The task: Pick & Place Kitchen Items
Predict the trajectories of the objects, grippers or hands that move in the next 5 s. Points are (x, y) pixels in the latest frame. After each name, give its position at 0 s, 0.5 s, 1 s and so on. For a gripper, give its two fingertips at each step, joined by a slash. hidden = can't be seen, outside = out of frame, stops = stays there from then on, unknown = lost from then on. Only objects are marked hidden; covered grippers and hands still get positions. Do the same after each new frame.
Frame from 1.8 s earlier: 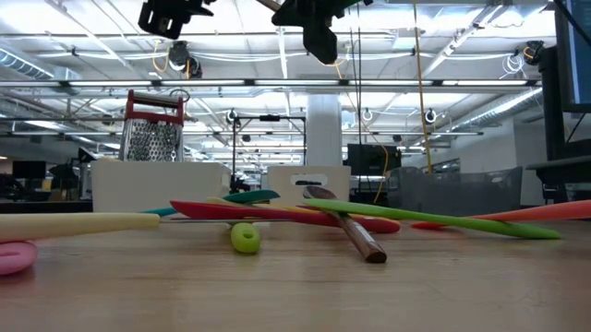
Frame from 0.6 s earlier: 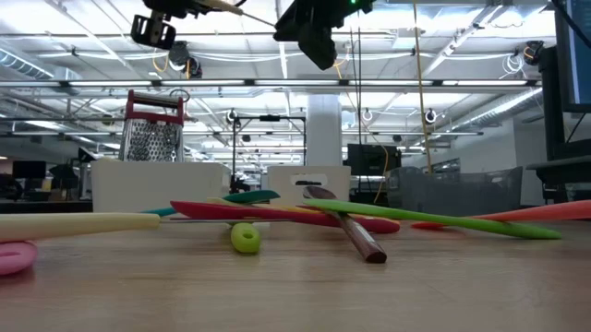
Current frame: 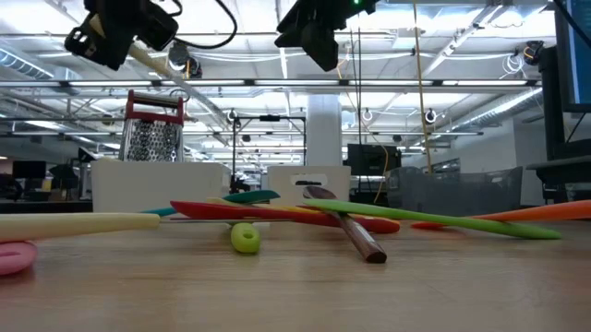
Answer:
wooden-handled knife: (159, 68) (159, 102) (159, 134) (157, 136) (151, 148) (152, 153) (149, 156) (147, 158) (151, 172) hidden hidden
robot's left gripper: (113, 68)/(115, 66) (98, 91)/(100, 89) (108, 132)/(108, 131) (108, 135)/(109, 134) (100, 142)/(101, 141) (104, 150)/(104, 149) (100, 148)/(101, 145) (101, 131)/(103, 128) (119, 129)/(121, 127) (115, 126)/(118, 124) (127, 91)/(131, 86)
robot's right gripper: (280, 40)/(283, 29) (280, 40)/(283, 29) (289, 45)/(292, 34) (289, 45)/(292, 34) (289, 45)/(292, 34) (289, 46)/(292, 35) (288, 46)/(292, 35) (288, 45)/(292, 35) (288, 45)/(292, 35) (288, 45)/(292, 35) (291, 54)/(295, 43)

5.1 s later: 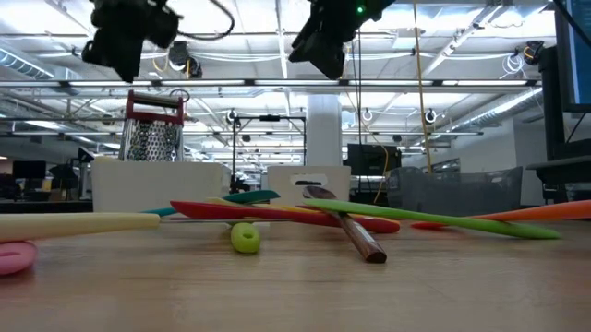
robot's left gripper: (132, 83)/(136, 77) (164, 33)/(170, 20) (143, 45)/(153, 26) (127, 87)/(142, 65) (104, 132)/(120, 112) (105, 138)/(123, 119) (44, 146)/(92, 79) outside/(16, 91) outside outside outside
robot's right gripper: (294, 57)/(298, 47) (326, 45)/(328, 41) (375, 33)/(372, 38) (391, 34)/(389, 40) (391, 31)/(388, 37) stops

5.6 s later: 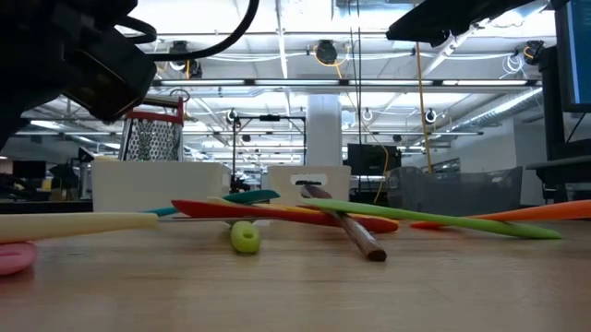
cream-handled knife: (117, 221) (114, 220) (112, 219) (115, 197) (134, 143) (169, 65) (160, 69) (136, 107) (142, 132) (139, 144) (136, 163)
robot's left gripper: outside outside outside outside (0, 121)/(12, 103) (77, 56)/(80, 49) (107, 67)/(108, 65) (78, 104)/(78, 104) (87, 124)/(84, 125) (82, 131)/(79, 131) (80, 144)/(77, 144)

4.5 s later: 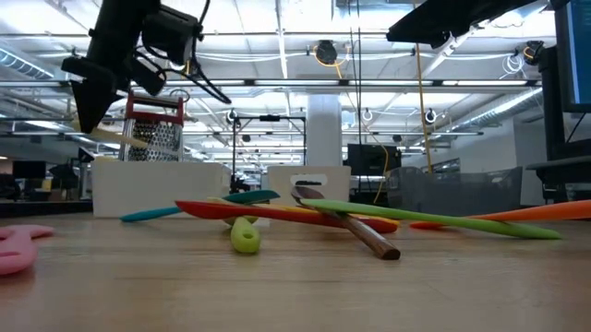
cream-handled knife: (139, 144) (136, 163) (137, 164) (139, 165) (139, 165) hidden hidden hidden hidden hidden hidden
robot's left gripper: (82, 131)/(79, 131) (80, 144)/(77, 144) (85, 147)/(82, 148) (87, 148)/(84, 149) (89, 149)/(84, 149) (89, 139)/(84, 140) (121, 95)/(132, 83) (89, 69)/(115, 62) (86, 45)/(128, 34) (22, 75)/(92, 75) outside/(49, 152)

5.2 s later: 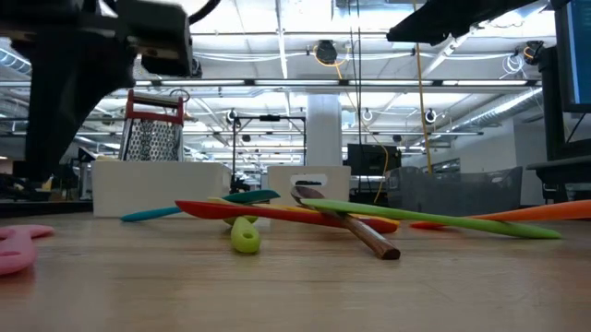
pink spatula: (18, 247) (17, 245) (16, 246) (27, 237) (39, 227) (51, 218) (51, 218) (47, 218) (46, 221) (49, 226) (52, 231)
robot's left gripper: outside/(31, 180) outside/(31, 244) outside/(42, 261) (13, 264)/(24, 263) outside outside outside outside outside outside/(29, 252) (45, 246)/(49, 245)

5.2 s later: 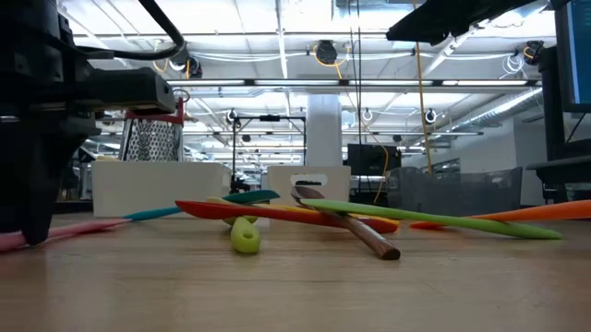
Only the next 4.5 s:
pink spatula: (54, 233) (52, 234) (52, 234) (52, 234) (52, 234) (52, 190) (53, 147) (84, 86) (175, 9) hidden
robot's left gripper: (39, 247)/(53, 245) (2, 233)/(54, 228) (38, 161)/(100, 159) (64, 172)/(134, 178) (39, 249)/(120, 247) (61, 252)/(104, 251) (74, 237)/(90, 236) (141, 118)/(152, 112) (255, 5)/outside (285, 1)/outside
robot's right gripper: (390, 30)/(388, 36) (390, 30)/(388, 36) (390, 30)/(388, 36) (390, 30)/(388, 36) (390, 30)/(388, 36) (390, 30)/(388, 36) (390, 30)/(388, 36) (390, 30)/(388, 36) (390, 30)/(388, 36) (384, 5)/(383, 16)

